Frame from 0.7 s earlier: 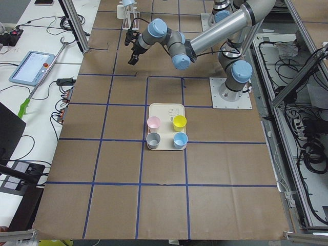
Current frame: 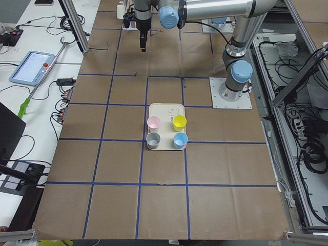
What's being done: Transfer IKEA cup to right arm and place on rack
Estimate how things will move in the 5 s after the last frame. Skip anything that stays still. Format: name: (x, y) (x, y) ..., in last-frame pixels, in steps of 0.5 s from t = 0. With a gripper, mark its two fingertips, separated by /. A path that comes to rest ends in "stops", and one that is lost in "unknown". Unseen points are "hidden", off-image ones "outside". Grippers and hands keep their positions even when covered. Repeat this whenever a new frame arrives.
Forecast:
robot's left gripper: (144, 53)/(145, 43) (149, 45)/(151, 34) stops

